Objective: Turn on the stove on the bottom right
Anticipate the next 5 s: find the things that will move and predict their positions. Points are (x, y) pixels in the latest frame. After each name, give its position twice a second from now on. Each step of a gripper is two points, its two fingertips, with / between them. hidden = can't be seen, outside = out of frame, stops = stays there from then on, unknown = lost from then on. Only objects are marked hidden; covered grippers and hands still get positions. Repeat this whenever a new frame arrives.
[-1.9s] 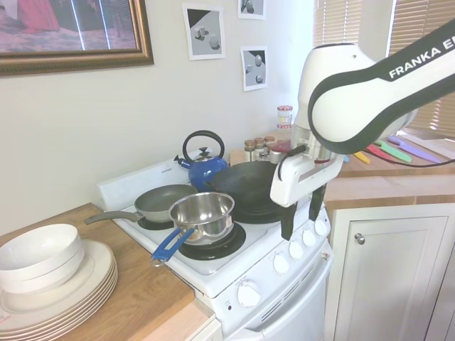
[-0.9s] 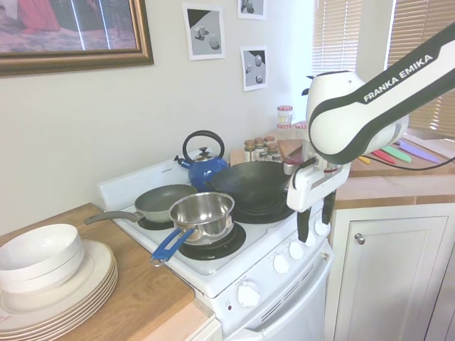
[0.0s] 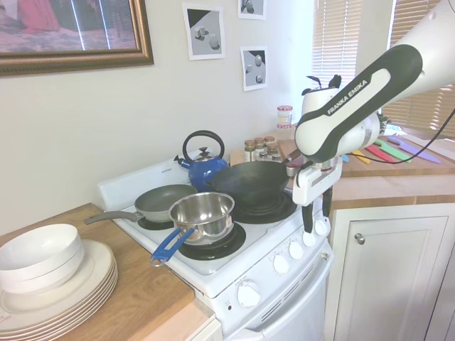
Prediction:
robot gripper: (309, 232)/(326, 217) (318, 230)/(330, 219) (326, 228)/(333, 222) (333, 225)/(337, 222) (332, 226)/(336, 223) (330, 225)/(334, 222) (328, 226)/(331, 224) (324, 226)/(328, 224) stops

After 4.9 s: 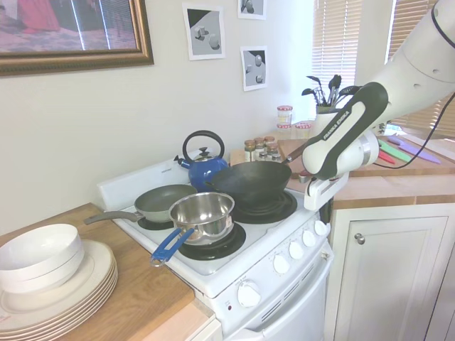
robot gripper: (324, 227)/(328, 224) (323, 227)/(327, 224) (321, 227)/(325, 224) (317, 235)/(321, 232) (316, 232)/(320, 230) (315, 230)/(319, 227) (315, 229)/(318, 227) (315, 231)/(318, 228) (315, 233)/(318, 230) (318, 238)/(321, 235) (320, 239)/(324, 237)

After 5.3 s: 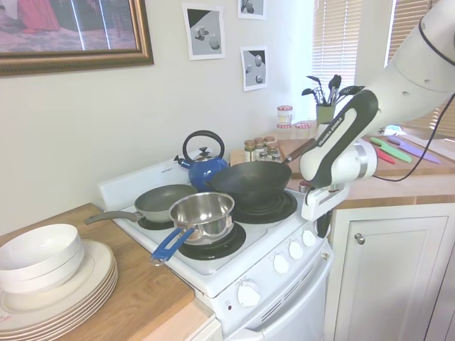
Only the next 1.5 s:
robot gripper: (321, 237)/(324, 235) (329, 239)/(332, 236) (332, 247)/(335, 244) (328, 256)/(336, 248)

